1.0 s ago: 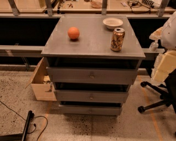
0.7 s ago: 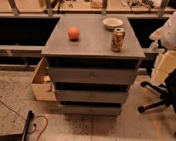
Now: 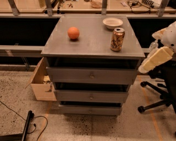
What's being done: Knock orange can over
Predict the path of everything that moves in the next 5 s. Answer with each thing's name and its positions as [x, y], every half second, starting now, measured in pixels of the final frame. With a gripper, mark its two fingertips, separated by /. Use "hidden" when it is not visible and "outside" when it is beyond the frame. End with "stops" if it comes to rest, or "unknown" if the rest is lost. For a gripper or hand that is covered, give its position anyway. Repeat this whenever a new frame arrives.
orange patterned can: [118, 39] [118, 39] [118, 39] [118, 39] [118, 39] [118, 39] [118, 39] [118, 39] [119, 38] [121, 29] [116, 25]
robot gripper: [141, 70]/[153, 36] [133, 59]/[150, 34] [125, 46]/[147, 28] [123, 46]/[146, 29] [118, 47]/[141, 32] [111, 47]/[132, 33] [109, 47]/[130, 32] [111, 44]/[129, 31] [114, 37]/[122, 29] [115, 29]/[122, 20] [110, 27]/[116, 16]

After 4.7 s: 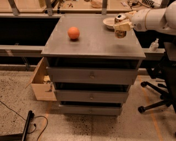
orange patterned can: [121, 26] [114, 24] [111, 27] [109, 32] [108, 37] [106, 40] [105, 43] stops
robot gripper: [114, 27]/[122, 17] [108, 27]/[113, 16] [105, 31]/[109, 19] [105, 36]/[106, 24] [104, 42]/[103, 29] [101, 46]/[101, 32] [101, 51]/[99, 33] [102, 53]/[101, 31] [107, 51]/[108, 29] [115, 47]/[123, 27] [126, 42]/[144, 24]

